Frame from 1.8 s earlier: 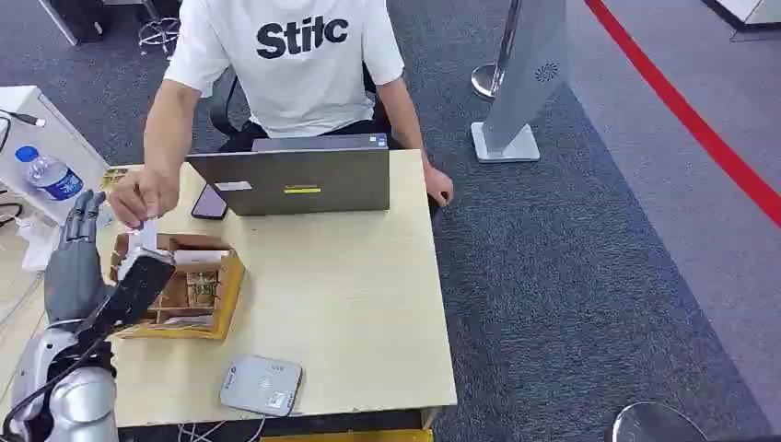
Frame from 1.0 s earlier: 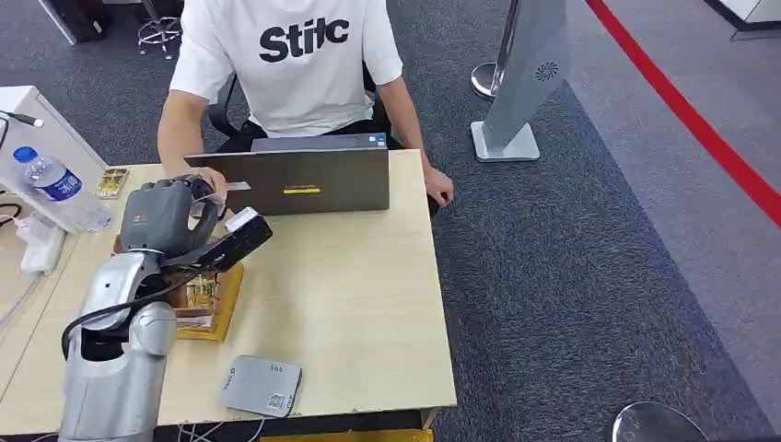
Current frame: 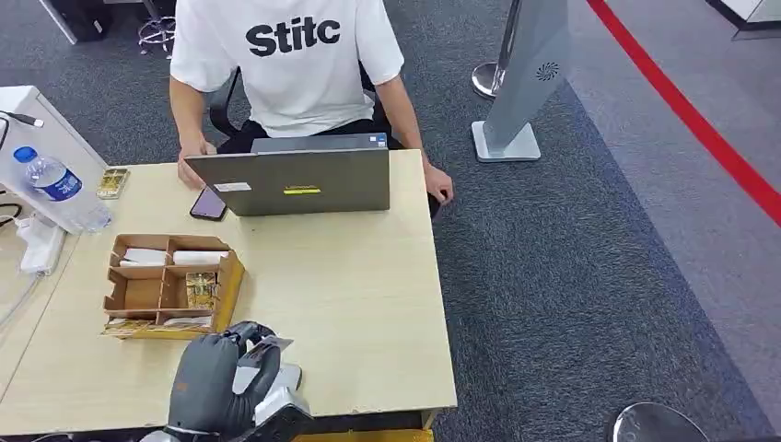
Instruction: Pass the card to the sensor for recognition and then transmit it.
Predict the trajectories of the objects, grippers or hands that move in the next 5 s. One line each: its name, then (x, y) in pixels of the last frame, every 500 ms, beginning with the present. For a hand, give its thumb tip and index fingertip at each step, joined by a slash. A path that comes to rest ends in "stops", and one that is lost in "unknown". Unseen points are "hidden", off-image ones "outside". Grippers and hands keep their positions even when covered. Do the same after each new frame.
white card: (269, 347) (248, 366) (245, 377) (212, 347) (166, 294) (157, 238) (158, 183) hidden (110, 186) stops
left robot hand: (273, 348)/(262, 332) (254, 367)/(244, 351) (252, 381)/(239, 364) (222, 351)/(208, 335) (175, 293)/(162, 278) (168, 256)/(154, 231) (173, 225)/(156, 186) (189, 242)/(150, 169) (202, 281)/(155, 192) (187, 377)/(175, 289) (168, 405)/(176, 324)
human hand on the left: (211, 153)/(203, 184) (201, 180)/(192, 206) (203, 189)/(185, 205) (205, 163)/(189, 190) (202, 154)/(193, 184) (183, 157)/(174, 176) (160, 160)/(148, 168) (136, 166)/(121, 171) (171, 168)/(158, 186) (201, 183)/(185, 199) (205, 168)/(186, 192)

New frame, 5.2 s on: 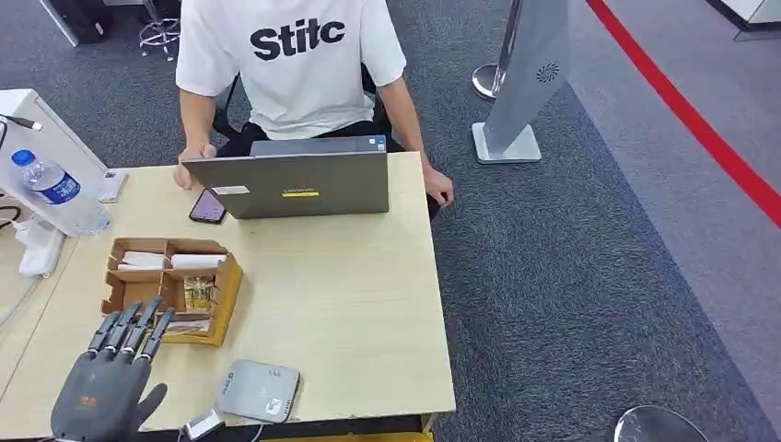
yellow cardboard divided box: (171, 291) (171, 291) (171, 291) (171, 291) (171, 291) (171, 291) (171, 291) (170, 296) (170, 294) (169, 280) (168, 271)
gold patterned card: (126, 330) (126, 330) (126, 330) (126, 330) hidden hidden hidden hidden (160, 292) (146, 263) (136, 234)
left robot hand: (162, 387)/(171, 310) (165, 376)/(168, 301) (169, 375)/(173, 302) (159, 365)/(160, 293) (164, 358)/(165, 286) (170, 351)/(170, 280) (178, 347)/(182, 285) (167, 337)/(178, 312) (157, 312)/(163, 294) (140, 272)/(145, 253) (134, 244)/(140, 224)
human hand on the left: (209, 151)/(189, 186) (210, 158)/(194, 188) (200, 191)/(185, 209) (193, 186)/(185, 202) (201, 167)/(192, 183) (208, 149)/(198, 163) (209, 151)/(192, 185) (207, 151)/(194, 180) (203, 153)/(194, 180) (179, 157)/(172, 181) (154, 180)/(143, 195)

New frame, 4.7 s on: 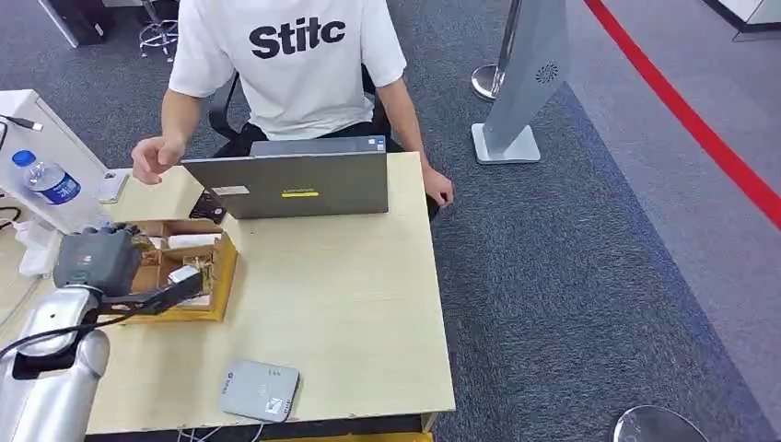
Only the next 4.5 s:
gold patterned card: (137, 244) (135, 227) (131, 189) (123, 174) (115, 184) (111, 190) stops
left robot hand: (132, 253)/(138, 233) (135, 238)/(141, 218) (153, 249)/(154, 203) (145, 223)/(92, 147) outside outside (22, 394)/(0, 379) outside outside outside
human hand on the left: (164, 159)/(157, 181) (147, 194)/(134, 205) (133, 181)/(122, 189) (134, 169)/(117, 178) (129, 162)/(112, 168) (122, 164)/(105, 170) (125, 186)/(102, 196) (124, 188)/(109, 200) stops

